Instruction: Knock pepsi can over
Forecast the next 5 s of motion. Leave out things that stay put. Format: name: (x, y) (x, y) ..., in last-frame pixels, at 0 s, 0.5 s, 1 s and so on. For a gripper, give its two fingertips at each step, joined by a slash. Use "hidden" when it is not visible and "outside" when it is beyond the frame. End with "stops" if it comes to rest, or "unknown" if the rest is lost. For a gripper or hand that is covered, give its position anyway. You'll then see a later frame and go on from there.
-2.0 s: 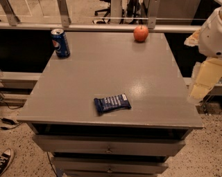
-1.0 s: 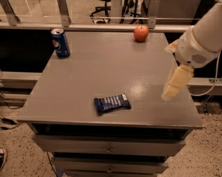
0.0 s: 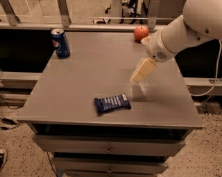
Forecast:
blue pepsi can: (61, 43) (61, 43) (61, 43) (61, 43) (61, 43) (61, 43) (61, 43) (61, 43) (61, 43) (61, 43) (64, 40)
robot gripper: (133, 82)/(142, 41) (122, 78)/(132, 39) (103, 71)/(115, 35) (87, 65)/(101, 33) (77, 62)/(94, 33) (66, 59)/(87, 34) (59, 53)/(81, 32) (56, 52)/(78, 33) (55, 55)/(77, 34) (56, 53)/(69, 39) (61, 50)/(68, 39)

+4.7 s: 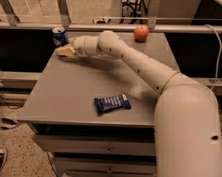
blue pepsi can: (61, 42) (66, 39) (73, 36) (81, 33) (90, 29) (95, 48) (99, 58) (102, 62) stops
robot gripper: (58, 52)/(66, 41) (62, 49)/(69, 38) (71, 46)/(76, 34) (83, 43)/(84, 29) (94, 40)/(92, 25) (104, 54)/(96, 41) (110, 61)/(98, 52) (114, 62)/(98, 58) (114, 62)/(97, 58) (119, 60)/(95, 55) (124, 58)/(92, 51)

